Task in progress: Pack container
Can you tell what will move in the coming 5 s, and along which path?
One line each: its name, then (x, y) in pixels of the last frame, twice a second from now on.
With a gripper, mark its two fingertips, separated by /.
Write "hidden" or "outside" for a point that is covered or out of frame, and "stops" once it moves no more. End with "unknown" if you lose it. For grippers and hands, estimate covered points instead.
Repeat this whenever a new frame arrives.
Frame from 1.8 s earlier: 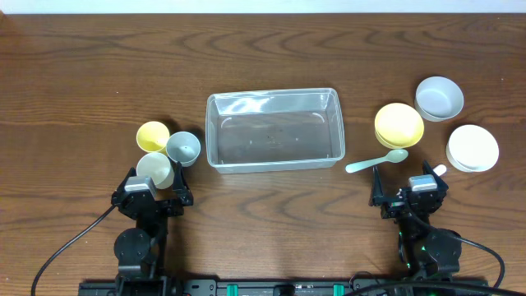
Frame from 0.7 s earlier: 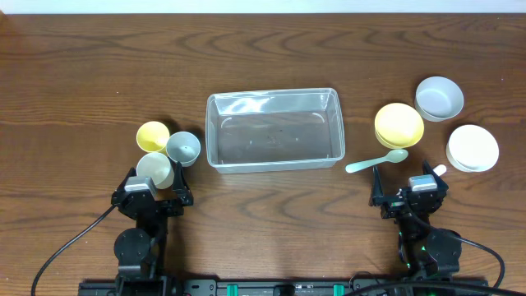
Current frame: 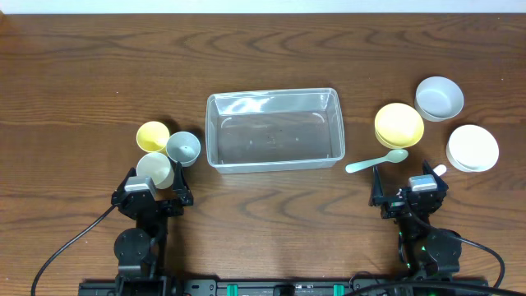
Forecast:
white cup: (155, 170) (155, 170) (155, 170) (155, 170) (155, 170) (155, 170) (156, 171) (156, 170) (150, 167) (145, 163) (192, 111)
robot's left gripper: (136, 170)/(178, 165) (137, 180)/(178, 172) (121, 161)/(167, 148) (134, 167)/(178, 155) (142, 178)/(182, 167) (148, 175)/(185, 166) (154, 181)/(181, 176) (161, 180)/(171, 178) (166, 181)/(166, 181) (160, 178)/(161, 178) (211, 94)/(212, 94)
robot's right gripper: (376, 167)/(422, 162) (374, 168)/(418, 164) (374, 145)/(419, 142) (366, 149)/(407, 148) stops

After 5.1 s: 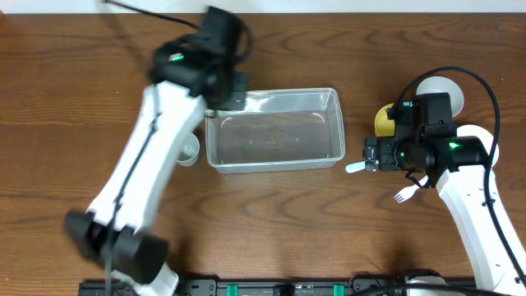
white cup: (210, 100) (231, 112) (231, 118) stops
grey cup: (183, 149) (183, 149) hidden (183, 149) (183, 149) (184, 149) (185, 150) (187, 148) (192, 151) (189, 151) (191, 130)
robot's left gripper: (227, 98)/(228, 98) (244, 113)/(244, 113) (232, 115)/(251, 117) (196, 92)/(229, 95) (155, 137)/(180, 134) (166, 163)/(189, 158) (167, 162)/(188, 155) (174, 160)/(185, 156) (180, 158)/(180, 158) (178, 158)/(179, 158) (162, 134)/(163, 134)

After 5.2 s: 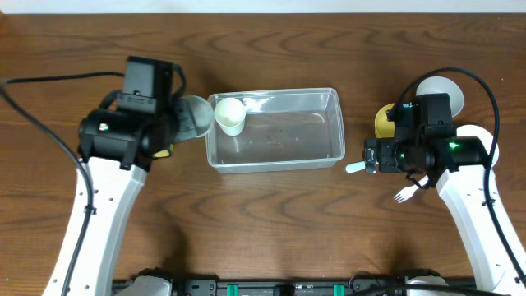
grey cup: (194, 117) (222, 135) (226, 146) stops
yellow cup: (154, 139) hidden (154, 139) (154, 139) (154, 139) (154, 139) (151, 143) (165, 143) (209, 125) (253, 108) (249, 117)
robot's left gripper: (178, 122)/(179, 122) (206, 139)/(207, 139) (209, 145)/(212, 144) (203, 144)/(218, 143) (138, 127)/(158, 121) (150, 139)/(168, 134) (162, 141)/(163, 140) (171, 111)/(172, 110) (252, 89)/(253, 89) (266, 110)/(267, 110) (254, 115)/(264, 118)

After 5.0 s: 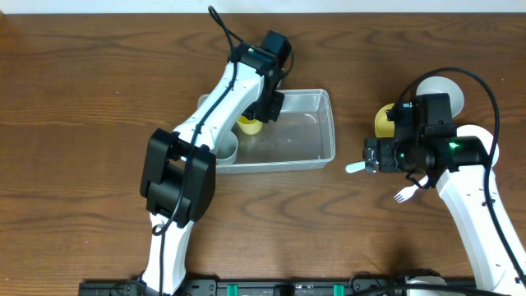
yellow bowl: (399, 126) (399, 126) (399, 126) (399, 126) (403, 125) (390, 100) (326, 99) (303, 116) (292, 129) stops
robot's left gripper: (256, 115)/(263, 118) (240, 90)/(261, 97) (134, 89)/(163, 82) (148, 119)/(173, 112) stops
robot's right gripper: (365, 154)/(406, 153) (366, 153)/(407, 152) (381, 108)/(425, 107) (371, 129)/(397, 128) (380, 126)/(380, 126) (366, 95)/(366, 95) (296, 101)/(296, 101) (284, 126)/(285, 125) (289, 122)/(306, 112) (416, 61)/(455, 66) (404, 101)/(432, 105)

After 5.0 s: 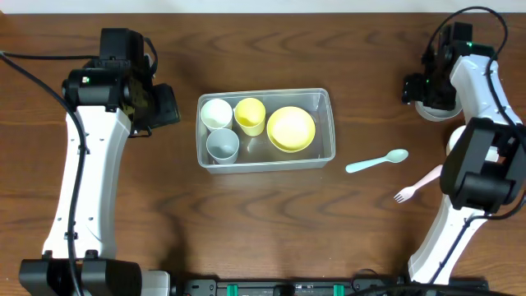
grey bowl: (439, 99) (424, 98) (388, 84) (318, 88) (290, 119) (289, 131) stops
white bowl: (473, 148) (473, 148) (473, 148) (473, 148) (473, 148) (473, 148) (473, 148) (474, 161) (458, 127) (337, 106) (290, 124)
robot's right gripper: (404, 102)/(430, 106) (412, 105)/(412, 105) (367, 77)/(367, 77) (293, 109)/(293, 109) (278, 127)/(292, 116) (381, 85)/(404, 84) (453, 125)/(475, 136) (453, 152)/(453, 152) (443, 120)/(443, 120) (307, 108)/(307, 108) (277, 136)/(284, 129)

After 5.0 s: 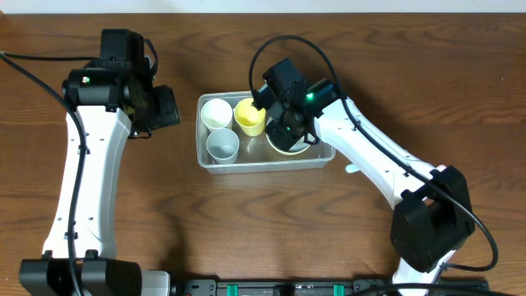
mint green spoon: (377, 161) (377, 161) (377, 161) (377, 161) (377, 161) (377, 161) (377, 159) (374, 151) (365, 141) (331, 146) (297, 151)
robot's right gripper: (277, 136)/(284, 129) (316, 100)/(335, 95) (381, 103)/(416, 129) (377, 137)/(401, 166) (371, 148)/(393, 177) (369, 148)/(385, 172) (375, 156)/(380, 163) (373, 149)/(375, 151) (370, 117)/(372, 118) (289, 107)/(290, 104) (283, 144)/(284, 140)

